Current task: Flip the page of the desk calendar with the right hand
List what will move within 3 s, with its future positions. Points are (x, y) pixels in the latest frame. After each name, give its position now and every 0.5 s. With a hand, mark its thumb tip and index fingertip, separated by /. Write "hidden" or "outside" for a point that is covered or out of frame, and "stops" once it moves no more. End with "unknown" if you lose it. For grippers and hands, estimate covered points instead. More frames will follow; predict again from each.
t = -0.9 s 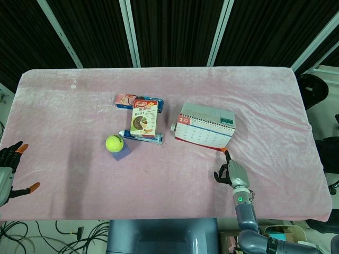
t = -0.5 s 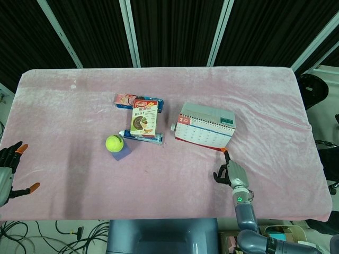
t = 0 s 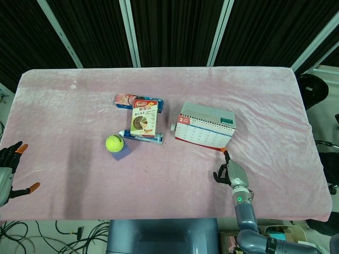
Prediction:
desk calendar page: (203, 132) (202, 133) (200, 135) (204, 120) (211, 105) (210, 107) (207, 118)
right robot hand: (214, 173)/(222, 149) (212, 170)/(217, 147) (208, 166)/(212, 144) (206, 155)/(207, 139) (214, 141)/(219, 111) (223, 147)/(226, 110) (225, 147)/(228, 111)

